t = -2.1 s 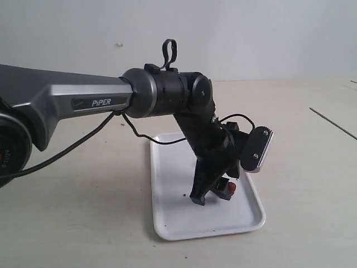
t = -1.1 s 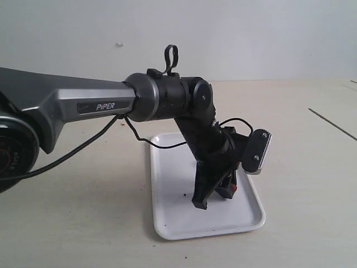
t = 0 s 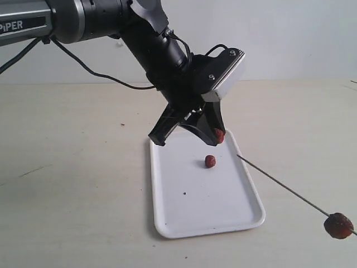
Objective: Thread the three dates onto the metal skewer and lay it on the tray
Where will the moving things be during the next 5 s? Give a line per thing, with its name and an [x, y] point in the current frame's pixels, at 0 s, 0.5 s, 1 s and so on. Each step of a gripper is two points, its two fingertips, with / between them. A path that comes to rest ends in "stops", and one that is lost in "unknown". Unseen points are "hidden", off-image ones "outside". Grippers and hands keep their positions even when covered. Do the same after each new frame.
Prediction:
metal skewer: [329, 216] [325, 213] [315, 201] [306, 197] [289, 178] [277, 164] [277, 154] [298, 141] [332, 130] [341, 133] [341, 135]
red date: [338, 226] [332, 222] [316, 202] [298, 194] [275, 172] [260, 157] [260, 147] [286, 136] [334, 136] [356, 150] [356, 151]
red date: [218, 136] [220, 138] [220, 138] [219, 137] [225, 139] [232, 139] [241, 136] [269, 128] [317, 126] [342, 139] [343, 141]
left gripper: [214, 144]/[223, 133] [216, 146]/[226, 135] [216, 146]/[226, 135] [215, 145]/[225, 133] [222, 147]/[232, 135] [229, 148]/[240, 135] [236, 148]/[249, 128] [216, 120]/[226, 102] [186, 89]/[193, 82] [186, 133]/[193, 125] [206, 164]/[212, 153]
right gripper: outside outside outside [341, 222]/[346, 217] [311, 195]/[316, 189] [291, 174]/[295, 169] [289, 165]/[293, 160] [315, 156]/[318, 151] [349, 151]/[353, 146] outside outside

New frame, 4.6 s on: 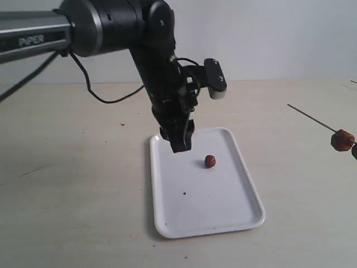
metal skewer: [341, 135] [341, 135] [341, 135] [341, 135] [335, 146] [327, 161] [319, 175] [315, 176] [312, 185] [314, 187] [313, 180]
red date: [356, 151] [356, 151] [356, 151] [356, 151] [345, 159] [331, 168] [317, 178] [311, 176] [305, 184] [307, 186] [307, 179]
red date: [343, 141] [343, 141] [343, 141] [343, 141] [329, 148] [311, 158] [294, 167] [286, 166] [281, 174] [283, 177] [283, 170]
red date: [210, 161] hidden hidden hidden hidden hidden [209, 129] [213, 131] [215, 131] [212, 132] [211, 133]
left gripper: [182, 150]/[189, 142] [213, 168]/[218, 155] [211, 175]/[215, 165] [212, 173]/[215, 163] [210, 163]/[215, 153] [209, 152]/[215, 140] [207, 140]/[215, 128] [210, 140]/[219, 127] [213, 140]/[221, 127] [209, 141]/[218, 128] [209, 142]/[218, 129]

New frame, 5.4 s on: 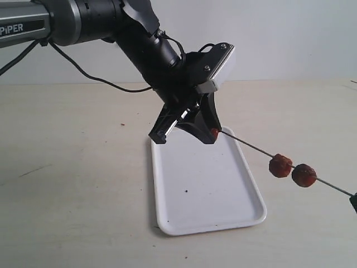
metal skewer: [311, 176] [311, 181] [292, 171] [274, 155] [266, 140] [264, 136] [250, 134] [227, 131] [212, 136] [212, 155] [214, 160]
red date: [304, 175] [303, 180] [280, 168] [260, 152] [251, 138] [248, 135] [236, 133] [216, 129] [204, 133] [205, 148] [210, 152]
red date: [280, 166] [280, 171] [260, 160] [243, 146] [236, 136] [236, 134] [225, 131] [207, 127] [198, 130] [202, 144] [207, 147]
red date: [214, 134] [214, 134] [212, 130] [217, 128] [223, 127] [224, 127] [214, 125] [198, 121] [191, 124] [196, 137] [202, 141]
left gripper: [211, 143]/[220, 130] [211, 143]/[220, 130] [209, 140]/[218, 127] [214, 137]/[223, 124] [220, 136]/[230, 123] [225, 139]/[236, 119] outside outside outside outside outside
right gripper: [350, 199]/[355, 194] [350, 203]/[355, 199] [320, 189]/[324, 184] [293, 167]/[298, 162] [280, 146]/[284, 141] [277, 140]/[281, 135] [261, 138]/[264, 134] [234, 136]/[238, 132] [217, 143]/[222, 141] [217, 166]/[222, 164] [217, 173]/[222, 172]

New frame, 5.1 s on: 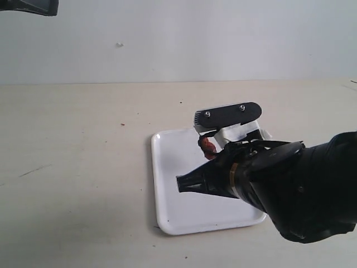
metal skewer: [215, 161] [214, 165] [212, 172] [209, 179] stops
red date: [211, 153] [211, 156] [210, 162] [206, 168] stops
red date: [208, 148] [209, 150] [207, 156] [202, 160] stops
red date: [204, 142] [205, 144] [203, 149] [199, 149] stops
right gripper: [217, 175]/[223, 173] [215, 179]/[221, 178] [212, 186]/[218, 184] [202, 180]/[227, 181] [255, 145]/[278, 139] [284, 159]/[300, 145] [303, 165]/[312, 146] outside outside outside outside

